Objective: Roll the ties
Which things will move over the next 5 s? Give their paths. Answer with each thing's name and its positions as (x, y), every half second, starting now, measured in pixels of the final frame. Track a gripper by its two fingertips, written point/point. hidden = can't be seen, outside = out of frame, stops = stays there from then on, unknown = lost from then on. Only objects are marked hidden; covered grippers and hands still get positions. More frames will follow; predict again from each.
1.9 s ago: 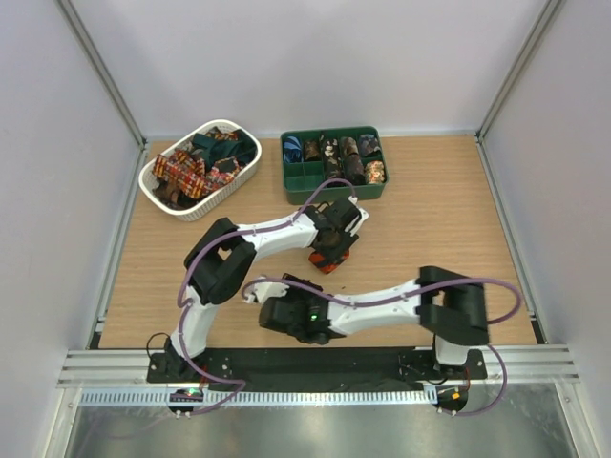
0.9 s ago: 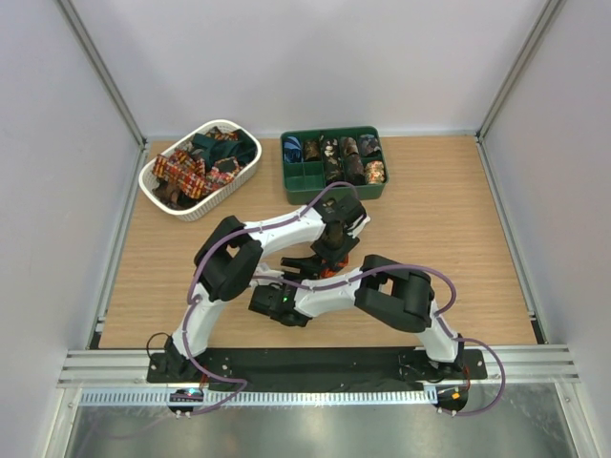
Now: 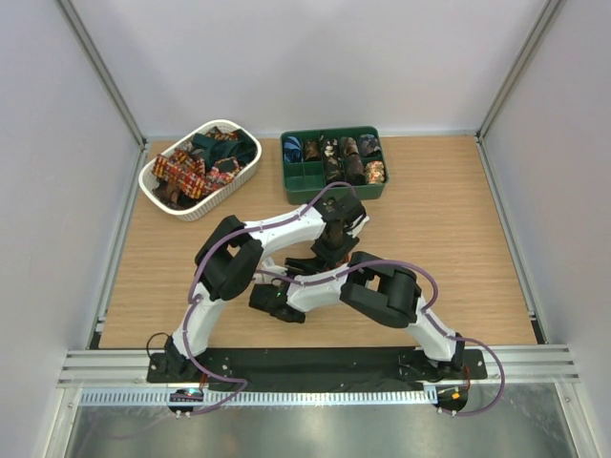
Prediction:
rolled orange and navy striped tie: (336, 261) hidden hidden hidden hidden (341, 256) hidden hidden (336, 174) (333, 174) (325, 173)
robot's left gripper: (325, 263)/(334, 271) (327, 262)/(336, 269) (327, 261)/(337, 269) (322, 259)/(336, 272) (328, 238)/(346, 257) (299, 196)/(324, 207) (247, 187)/(281, 184) (249, 185)/(282, 177) stops
robot's right gripper: (325, 267)/(327, 256) (328, 265)/(330, 255) (328, 265)/(330, 255) (329, 267)/(331, 257) (329, 269)/(331, 258) (329, 270)/(334, 259) (339, 243)/(350, 235) (348, 176)/(363, 171) (332, 157)/(346, 151) (321, 167)/(334, 161) (314, 167)/(328, 162)

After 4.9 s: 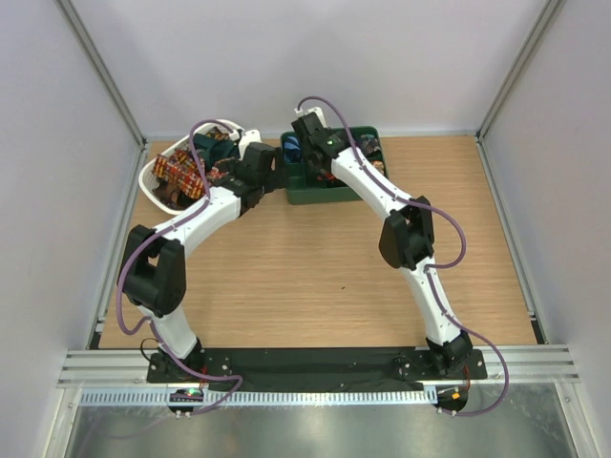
rolled orange and navy striped tie: (326, 173) (320, 173) (314, 174) (312, 176) (317, 177) (321, 178) stops
robot's left gripper: (251, 184)/(282, 176) (252, 184)/(283, 176) (252, 185)/(283, 178) (254, 187)/(284, 180) (259, 189)/(288, 183) stops
robot's right gripper: (315, 167)/(329, 162) (310, 166)/(323, 163) (301, 168)/(315, 166) (303, 169)/(317, 169) (310, 178)/(324, 178) (315, 183)/(328, 181) (312, 182)/(328, 179) (311, 182)/(328, 179) (310, 181)/(330, 177) (309, 181)/(330, 177) (302, 178)/(330, 173)

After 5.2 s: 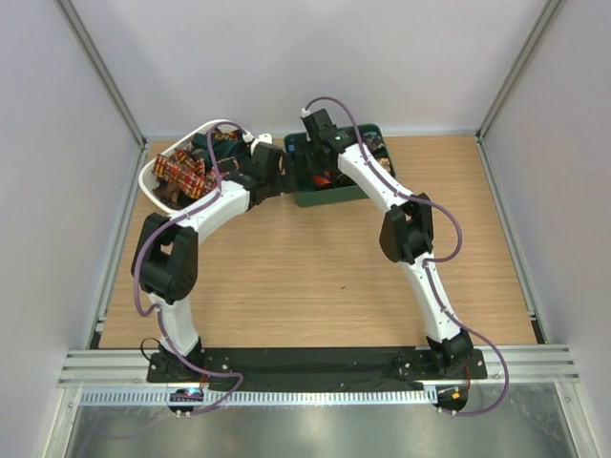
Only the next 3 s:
robot's left gripper: (262, 189)/(291, 184) (259, 186)/(287, 180) (258, 185)/(286, 178) (258, 185)/(286, 178) (258, 186)/(286, 179) (242, 223)/(272, 217) (235, 259)/(263, 258)
robot's right gripper: (302, 174)/(323, 170) (304, 178)/(329, 172) (316, 167)/(324, 166) (315, 176)/(321, 175) (308, 177)/(330, 172) (343, 214)/(375, 207) (376, 253)/(407, 251)

